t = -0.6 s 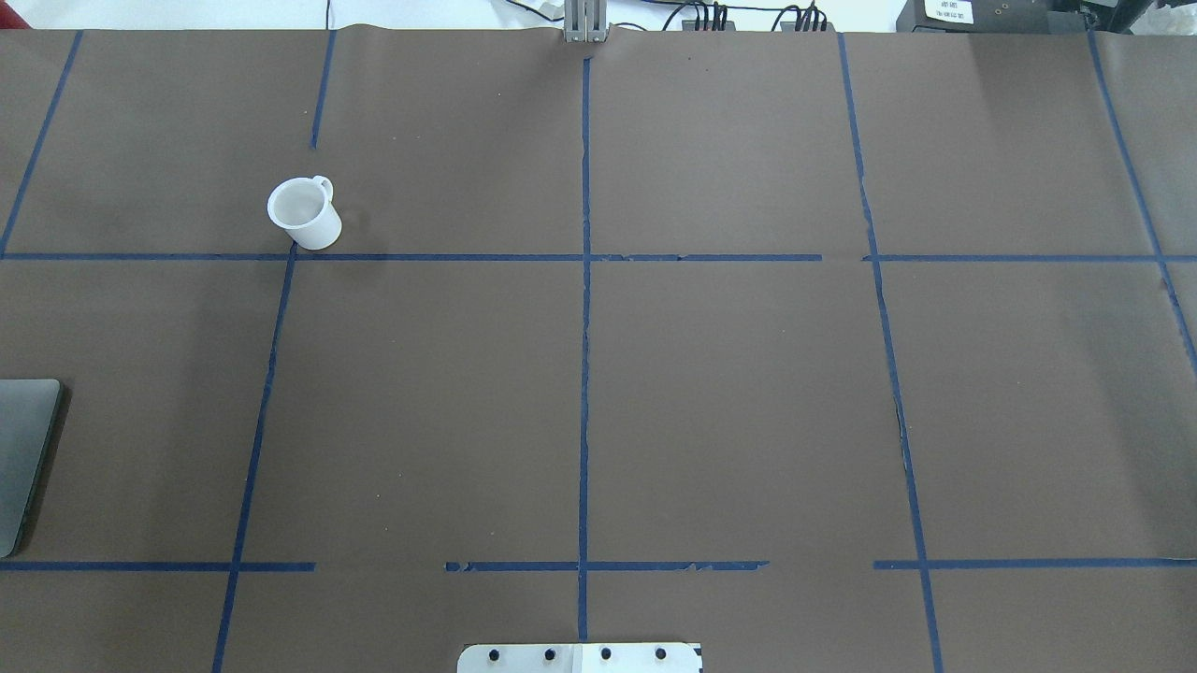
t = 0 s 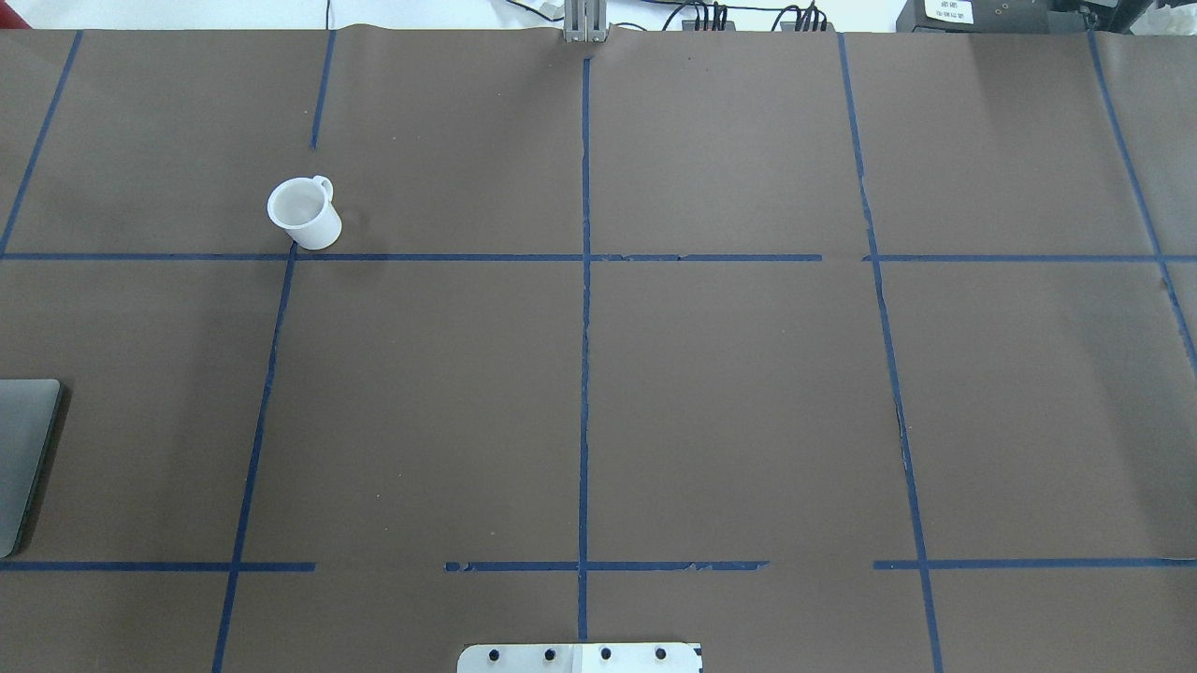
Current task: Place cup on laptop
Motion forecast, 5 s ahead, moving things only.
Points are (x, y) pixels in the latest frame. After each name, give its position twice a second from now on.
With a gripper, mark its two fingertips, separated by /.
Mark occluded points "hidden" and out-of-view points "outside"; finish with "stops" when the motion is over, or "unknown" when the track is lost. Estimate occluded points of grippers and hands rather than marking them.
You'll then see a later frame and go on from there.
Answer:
white mug: (305, 213) (305, 213) (305, 213) (305, 213) (305, 213) (305, 213) (305, 213) (306, 213) (295, 195) (220, 176) hidden
robot's left gripper: outside outside outside/(23, 159) (138, 155)/(202, 171) (235, 122)/(297, 136) (278, 148)/(336, 157) (297, 181)/(354, 189) (308, 194)/(356, 202) (312, 173)/(322, 174) (247, 138)/(257, 138) (109, 189)/(121, 189)

